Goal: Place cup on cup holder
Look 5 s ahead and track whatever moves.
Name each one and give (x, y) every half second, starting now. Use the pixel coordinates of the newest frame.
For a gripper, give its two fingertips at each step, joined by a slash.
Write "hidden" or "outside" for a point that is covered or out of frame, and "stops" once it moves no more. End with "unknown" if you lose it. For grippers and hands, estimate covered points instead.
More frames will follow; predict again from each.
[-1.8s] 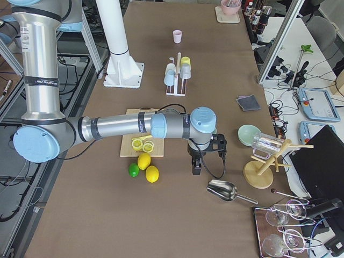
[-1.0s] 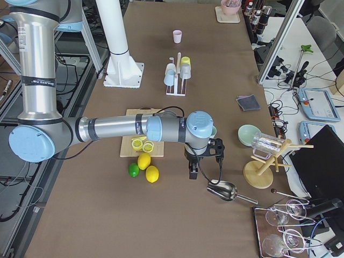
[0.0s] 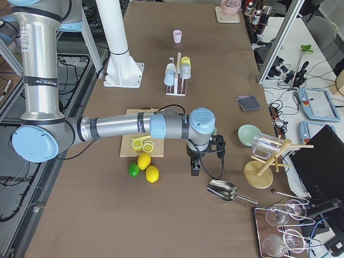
robot's left gripper: outside outside outside/(196, 2) (201, 4)/(196, 10) (197, 11)/(190, 17) (191, 20)/(182, 25) (186, 28)/(177, 31) (185, 34)/(175, 36) (182, 37)/(172, 39) stops
robot's right gripper: (193, 154)/(194, 173) (192, 147)/(195, 164) (198, 132)/(202, 147) (200, 120)/(206, 133) (205, 118)/(212, 130) (212, 116)/(221, 127) (209, 117)/(220, 126) (210, 119)/(222, 128) (207, 121)/(219, 129) (206, 124)/(219, 132) (205, 126)/(218, 134)

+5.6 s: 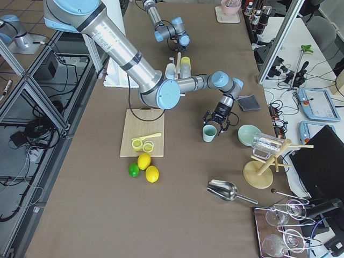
mint green cup: (209, 133) (209, 133) (209, 133) (209, 133) (208, 133) (209, 128) (213, 115) (215, 100) (216, 85) hidden hidden
pink cup: (177, 37) hidden hidden hidden hidden hidden hidden hidden (203, 15) (205, 16) (206, 18)
robot's left gripper: (181, 37)/(172, 38) (182, 36)/(172, 37) (181, 35)/(172, 36) (181, 35)/(172, 36) (180, 34)/(173, 35) (188, 28)/(180, 29) (197, 22)/(190, 24) (204, 18)/(197, 20) (206, 15)/(198, 18) (209, 16)/(201, 20) (211, 17)/(203, 22)
robot's right gripper: (203, 129)/(217, 136) (202, 130)/(216, 137) (202, 131)/(215, 138) (201, 131)/(214, 138) (201, 132)/(213, 138) (203, 130)/(213, 135) (207, 115)/(218, 119) (209, 99)/(219, 103) (214, 82)/(223, 88) (214, 73)/(223, 79) (214, 71)/(222, 78)

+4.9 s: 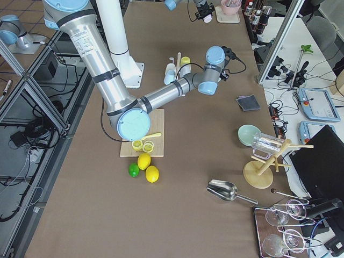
pink cup: (206, 18) (207, 20) (207, 21) (207, 21) (207, 21) (207, 20) (206, 20) (200, 25) (194, 28) (190, 29) (186, 31)
robot's left gripper: (210, 17)/(203, 22) (211, 21)/(204, 26) (211, 23)/(203, 27) (211, 23)/(204, 28) (211, 22)/(204, 27) (212, 23)/(204, 29) (211, 23)/(203, 28) (205, 29)/(197, 34) (201, 31)/(193, 36) (195, 33)/(186, 38) (192, 33)/(183, 37)
robot's right gripper: (214, 71)/(222, 78) (213, 68)/(222, 74) (199, 58)/(209, 63) (189, 56)/(199, 59) (185, 59)/(195, 61) (185, 60)/(195, 62) (184, 61)/(194, 63) (182, 62)/(192, 64) stops

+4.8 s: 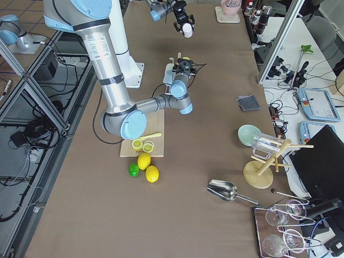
pink cup: (187, 30) (185, 31) (177, 31) (173, 38) (171, 46) (171, 50) (171, 54) (171, 57) (171, 61) stops
robot's left gripper: (193, 33)/(185, 37) (190, 34)/(181, 38) (182, 34)/(173, 37) (175, 42)/(165, 43) (176, 51)/(166, 52) (177, 55)/(167, 57) (177, 57)/(167, 59) (177, 58)/(167, 59) (177, 57)/(166, 59) (178, 56)/(166, 57) (183, 49)/(171, 51)
robot's right gripper: (182, 64)/(192, 66) (180, 65)/(193, 68) (181, 66)/(194, 69) (188, 79)/(202, 83) (200, 97)/(212, 105) (200, 113)/(209, 125) (198, 135)/(201, 150) (193, 155)/(192, 171) (184, 167)/(183, 184) (181, 171)/(178, 190) (177, 174)/(177, 194)

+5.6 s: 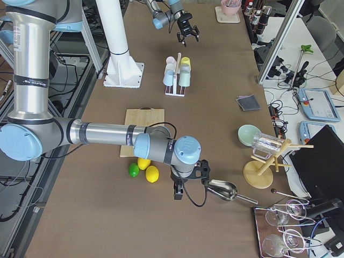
robot's left gripper: (200, 43)/(189, 48) (208, 38)/(199, 46) (207, 36)/(199, 44) (208, 32)/(202, 40) (208, 20)/(205, 27) (203, 6)/(203, 11) outside/(193, 3) outside stops

